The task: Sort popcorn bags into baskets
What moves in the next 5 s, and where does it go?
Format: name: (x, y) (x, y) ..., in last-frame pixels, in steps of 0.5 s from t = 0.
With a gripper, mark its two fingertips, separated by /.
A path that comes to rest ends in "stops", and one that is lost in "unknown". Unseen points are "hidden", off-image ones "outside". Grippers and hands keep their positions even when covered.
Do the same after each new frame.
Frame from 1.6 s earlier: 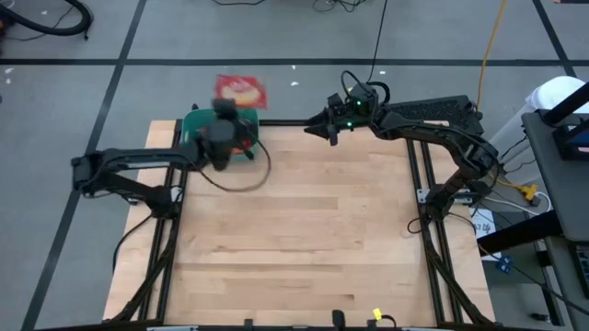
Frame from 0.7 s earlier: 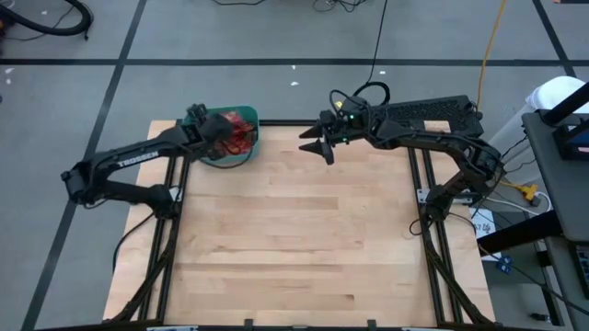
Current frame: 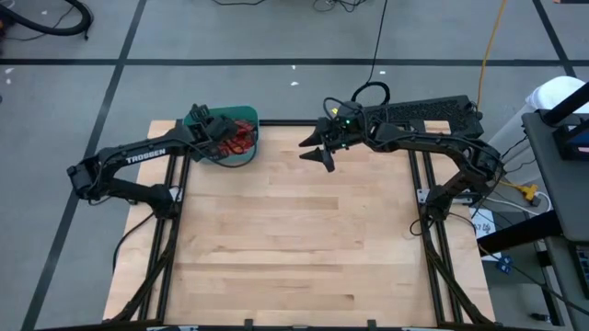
robot's left gripper: (213, 124)/(215, 129) (223, 133)/(229, 139) (241, 162)/(241, 162) (243, 179)/(243, 180) (238, 185)/(238, 186) (237, 188)/(237, 189) (237, 192)/(237, 193) stops
robot's right gripper: (300, 156)/(299, 146) (299, 160)/(298, 149) (295, 172)/(295, 166) (317, 167)/(317, 166) (338, 170)/(338, 170) (346, 177)/(346, 177) (353, 180)/(353, 180) (365, 172)/(365, 172) (369, 183)/(369, 183) (368, 191)/(368, 191) (368, 195)/(368, 195)

